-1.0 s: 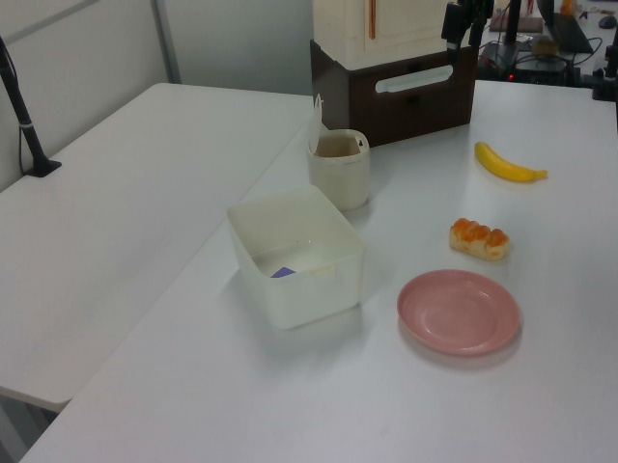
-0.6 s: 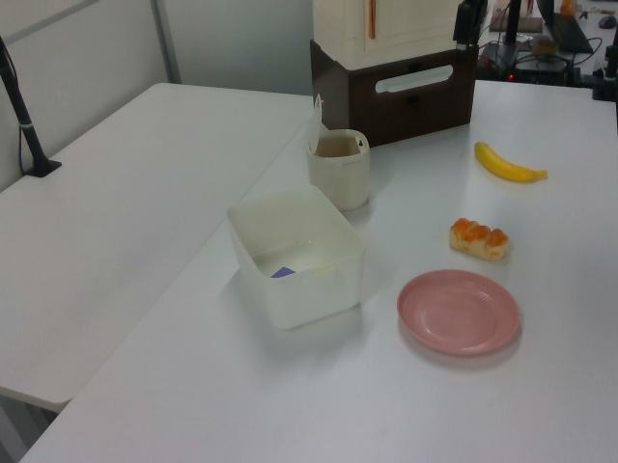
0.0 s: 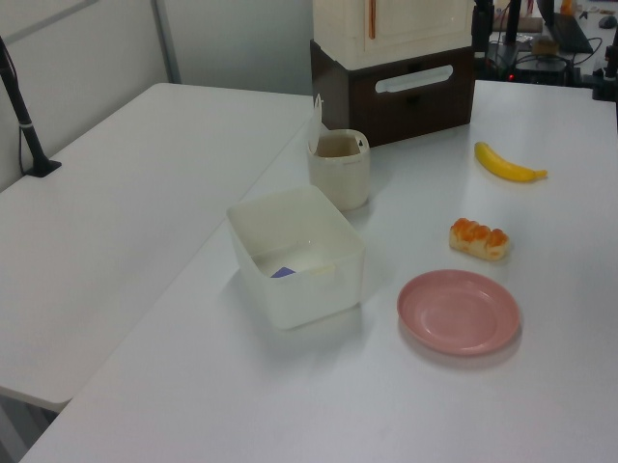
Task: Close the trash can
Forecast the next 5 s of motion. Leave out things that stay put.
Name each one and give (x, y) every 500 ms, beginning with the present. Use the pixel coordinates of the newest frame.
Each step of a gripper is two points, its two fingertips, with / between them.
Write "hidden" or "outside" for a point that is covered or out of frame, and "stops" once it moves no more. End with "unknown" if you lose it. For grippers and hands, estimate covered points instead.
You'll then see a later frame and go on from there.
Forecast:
gripper: (482, 52)/(478, 69) (445, 42)/(423, 52) (429, 57)/(401, 65) (464, 70)/(453, 87) (404, 65)/(377, 72) (350, 67)/(350, 67) (316, 73)/(315, 73) (305, 80)/(305, 80) (339, 135)/(339, 135) (357, 140)/(357, 140) (359, 143)/(359, 144)

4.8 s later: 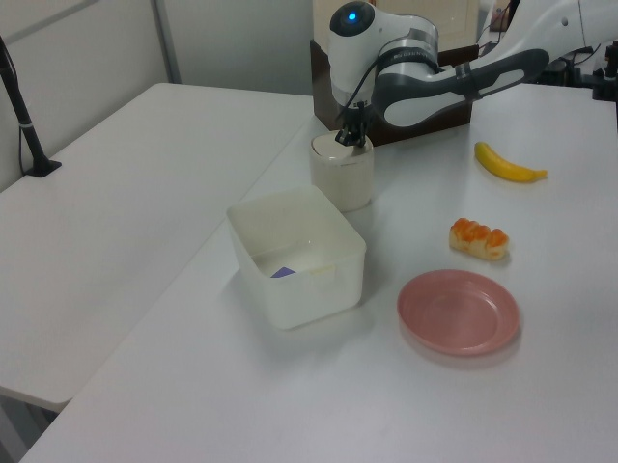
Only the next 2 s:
gripper: (360, 143)/(360, 143) (359, 143)/(359, 143) (348, 96)/(348, 96) (417, 96)/(417, 97) (474, 54)/(463, 63)

